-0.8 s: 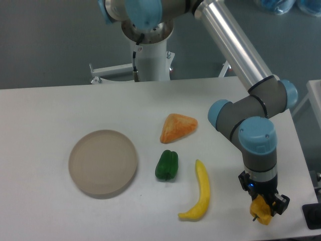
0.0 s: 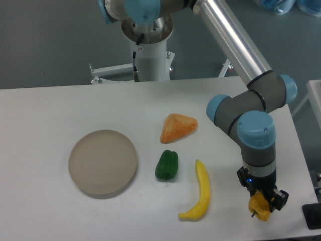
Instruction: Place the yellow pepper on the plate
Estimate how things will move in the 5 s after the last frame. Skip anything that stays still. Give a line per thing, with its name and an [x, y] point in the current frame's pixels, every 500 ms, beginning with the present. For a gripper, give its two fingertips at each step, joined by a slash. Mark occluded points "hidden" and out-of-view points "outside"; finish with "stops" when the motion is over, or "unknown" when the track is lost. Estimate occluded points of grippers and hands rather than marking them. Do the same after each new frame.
yellow pepper: [261, 205] [248, 178] [186, 147] [158, 151] [131, 156] [114, 158] [111, 158] stops
gripper: [273, 210]/[260, 202] [258, 182]/[247, 175] [192, 147]/[180, 142] [139, 152]/[127, 148] [125, 159]/[113, 157] [123, 160]/[111, 157] [118, 160]/[106, 156] [122, 160]/[99, 153] [128, 159]/[102, 151] [194, 154]/[166, 147] [239, 146]/[209, 138]

